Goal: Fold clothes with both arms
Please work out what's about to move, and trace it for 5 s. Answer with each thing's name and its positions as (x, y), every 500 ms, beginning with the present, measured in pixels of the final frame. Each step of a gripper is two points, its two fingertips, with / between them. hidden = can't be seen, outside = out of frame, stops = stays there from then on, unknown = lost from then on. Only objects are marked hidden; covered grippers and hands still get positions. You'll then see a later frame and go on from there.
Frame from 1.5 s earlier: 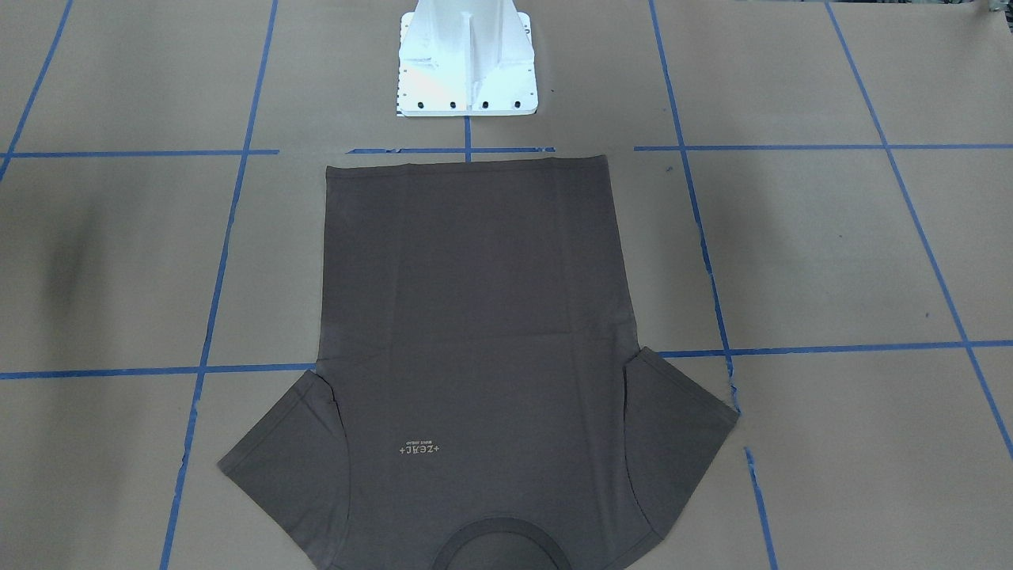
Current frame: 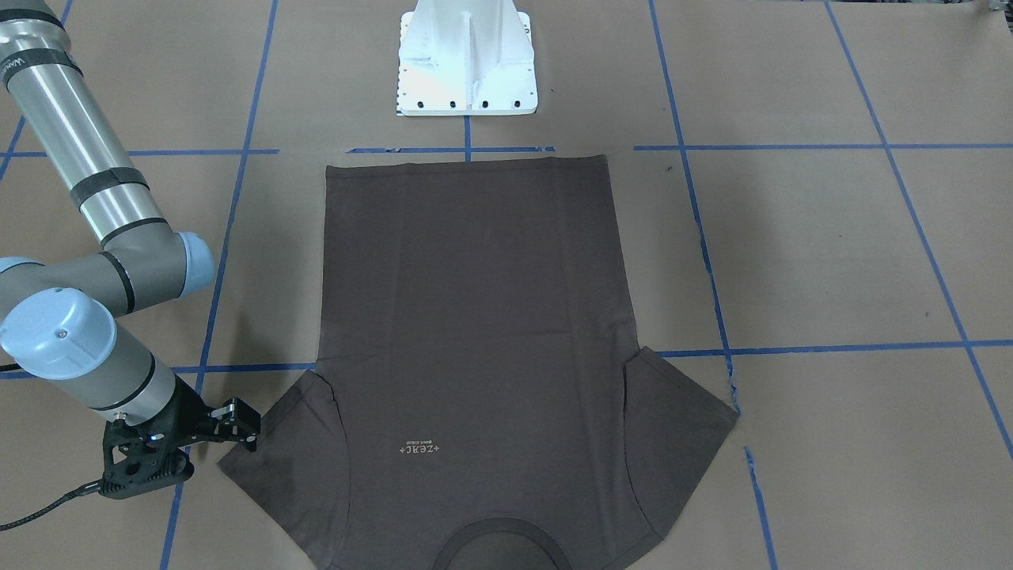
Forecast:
robot's left gripper: outside outside outside outside outside outside outside outside outside/(967, 322) (851, 365)/(793, 360) (781, 415)/(725, 420)
robot's right gripper: (253, 446)/(191, 463) (254, 454)/(197, 469) (249, 455)/(197, 469) (241, 460)/(211, 468) (236, 468)/(234, 468) (281, 451)/(280, 452) (382, 422)/(381, 422) (411, 427)/(389, 433) (407, 413)/(346, 428) (332, 354)/(264, 373) (305, 343)/(236, 367)

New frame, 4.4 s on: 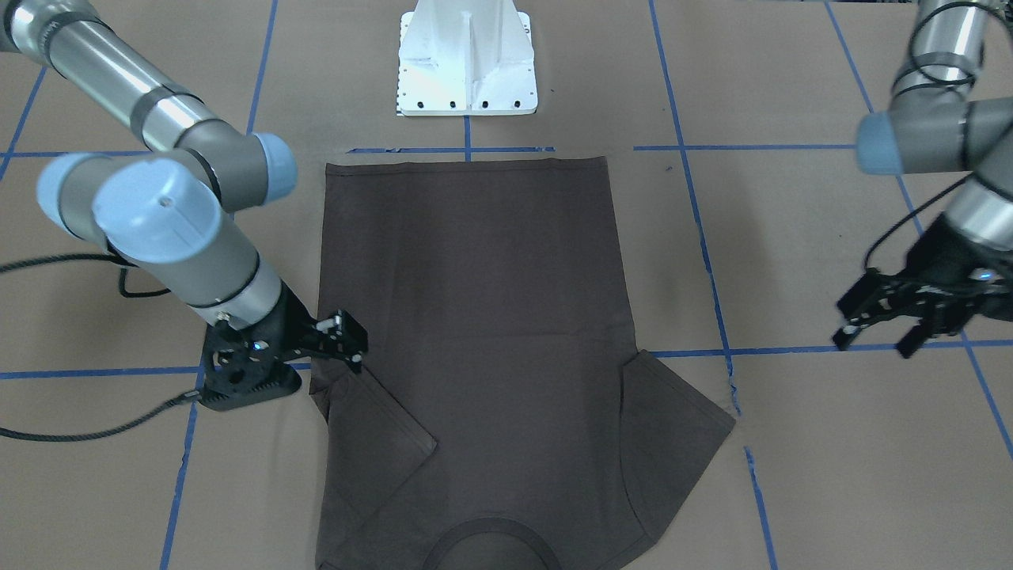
robot's left gripper: (898, 356)/(838, 348) (789, 403)/(732, 407) (765, 421)/(712, 427) (754, 418)/(701, 424) (749, 418)/(698, 424) (744, 422)/(700, 427) (723, 429)/(713, 430) (704, 431)/(703, 431) (618, 438)/(616, 438) (555, 433)/(553, 433) (551, 396)/(523, 398)
robot's right gripper: (355, 368)/(289, 385) (305, 344)/(236, 368) stops

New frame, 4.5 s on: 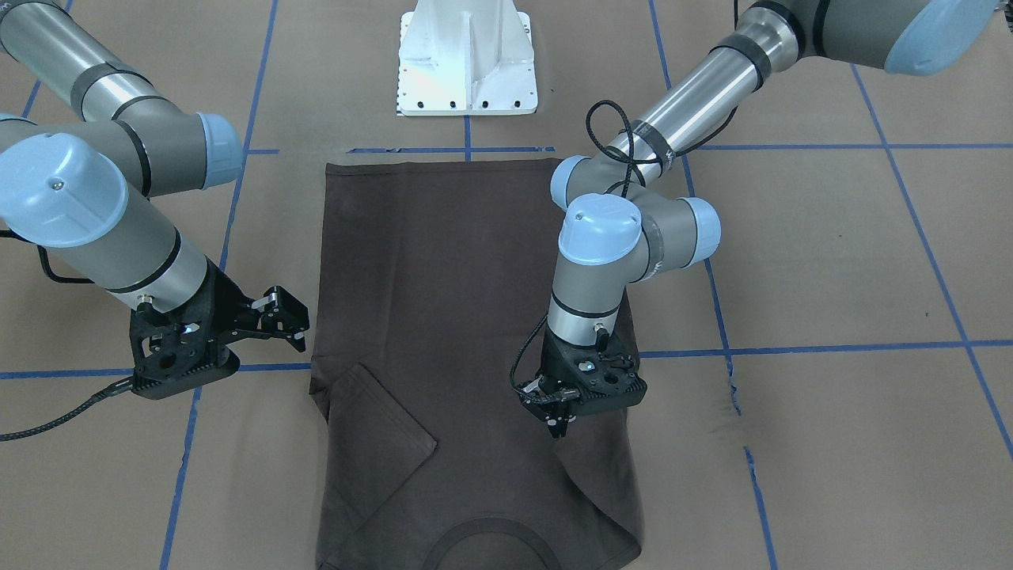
robot's left gripper: (555, 433)/(553, 433) (551, 396)/(523, 398) (607, 295)/(548, 293) (644, 220)/(583, 216) (643, 206)/(581, 200) (641, 202)/(579, 195) (642, 201)/(580, 194) (642, 199)/(579, 192) (641, 199)/(579, 192) (643, 201)/(581, 195) (629, 186)/(573, 184)
robot's right gripper: (301, 346)/(233, 369) (300, 343)/(233, 366) (290, 292)/(228, 311) (331, 215)/(278, 223) (360, 181)/(310, 182) (363, 169)/(316, 168) (359, 168)/(312, 166) (354, 170)/(311, 168) (345, 170)/(322, 168) (337, 165)/(336, 165) (341, 154)/(340, 153)

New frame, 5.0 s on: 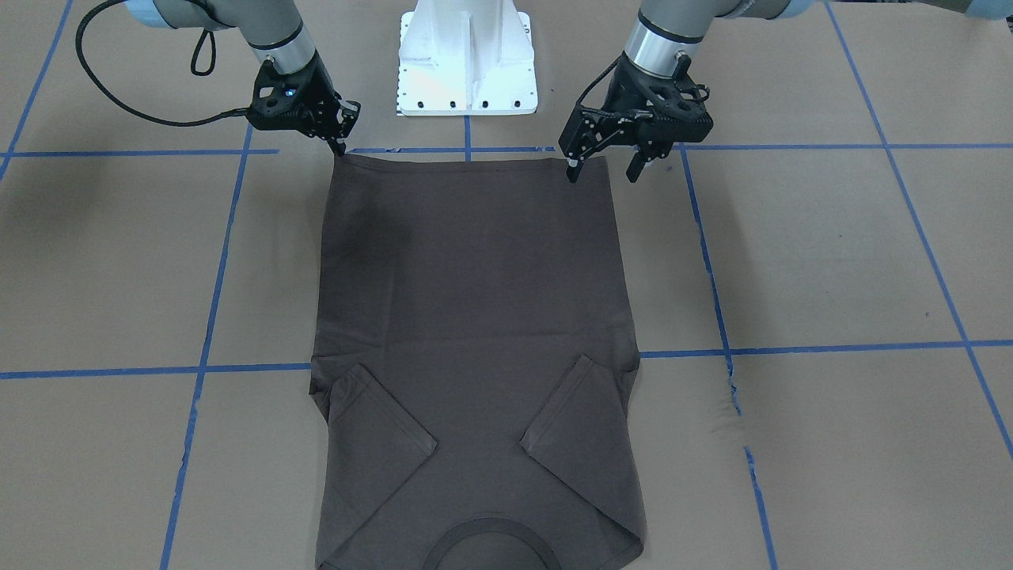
dark brown T-shirt: (475, 369) (475, 368) (475, 368) (475, 367) (475, 367) (478, 365) (479, 351) (479, 329) (477, 305) (462, 266) (467, 300)
robot's left gripper: (627, 182)/(572, 181) (606, 138)/(563, 149) (614, 141)/(577, 157) (620, 149)/(585, 166) (616, 153)/(586, 168) (609, 159)/(591, 168) (598, 163)/(597, 163) (593, 137)/(592, 137) (582, 89)/(580, 89) (577, 62)/(576, 62) (588, 100)/(586, 100)
robot's right gripper: (342, 153)/(341, 153) (343, 147)/(342, 148) (347, 146)/(346, 146) (349, 146)/(348, 146) (350, 146)/(349, 146) (349, 146)/(349, 146) (348, 146)/(347, 146) (343, 137)/(342, 137) (319, 86)/(318, 86) (310, 57)/(309, 57) (325, 118)/(324, 118)

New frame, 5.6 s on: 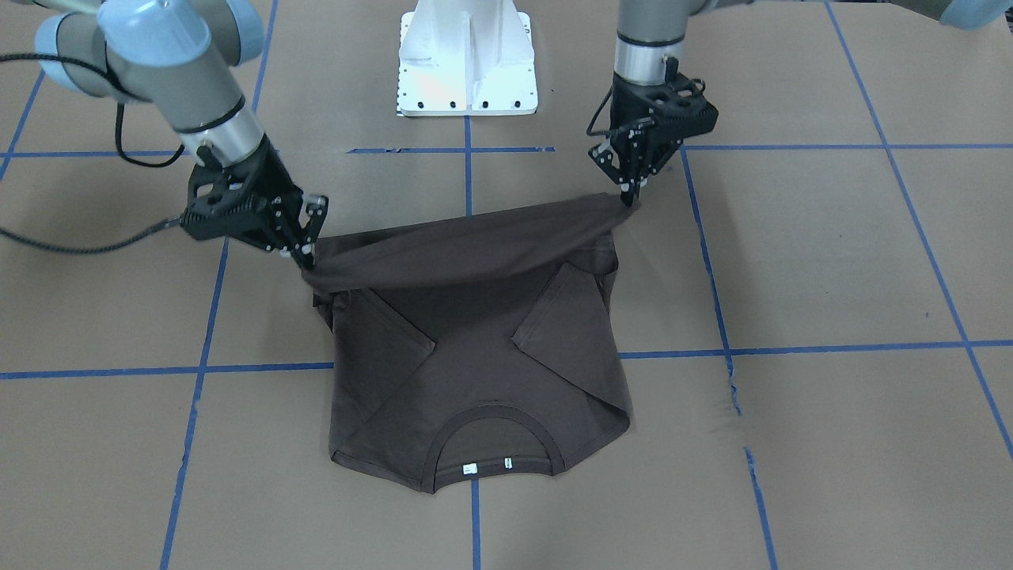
dark brown T-shirt: (473, 340) (474, 349) (475, 356) stops
robot's left gripper: (630, 205)/(628, 205) (653, 290)/(652, 290) (664, 348)/(662, 348) (659, 374)/(658, 374) (651, 386)/(648, 387) (675, 381)/(631, 397) (665, 363)/(608, 381) (661, 346)/(603, 364) (661, 342)/(602, 360) (660, 339)/(600, 356) (660, 331)/(600, 349)
robot's right gripper: (308, 267)/(307, 267) (290, 354)/(288, 354) (302, 410)/(301, 410) (302, 436)/(301, 436) (309, 439)/(308, 439) (328, 430)/(300, 435) (339, 344)/(279, 355) (342, 305)/(290, 315) (346, 301)/(311, 308) (344, 295)/(315, 301) (343, 290)/(310, 297)

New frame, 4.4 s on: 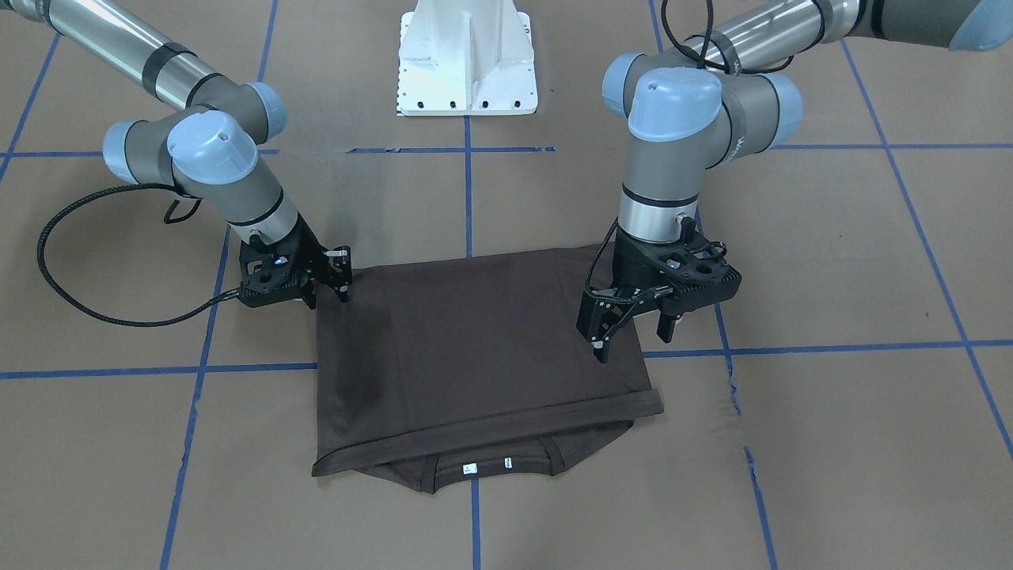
dark brown T-shirt: (478, 363) (478, 363) (477, 362) (461, 350) (441, 327) (415, 291) (389, 256) (375, 236) stops
robot's left gripper: (660, 341)/(601, 358) (660, 332)/(600, 350) (659, 331)/(599, 348) (656, 330)/(596, 348) (653, 329)/(592, 345) (647, 323)/(586, 338) (610, 273)/(555, 286) (565, 216)/(524, 235) (563, 207)/(527, 226) (557, 203)/(525, 221) (542, 216)/(538, 218)
robot's right gripper: (344, 296)/(315, 302) (343, 292)/(311, 299) (341, 286)/(314, 292) (327, 281)/(326, 281) (301, 212)/(300, 213) (308, 112)/(307, 113) (336, 86)/(308, 99) (334, 113)/(285, 136) (331, 123)/(281, 145) stops

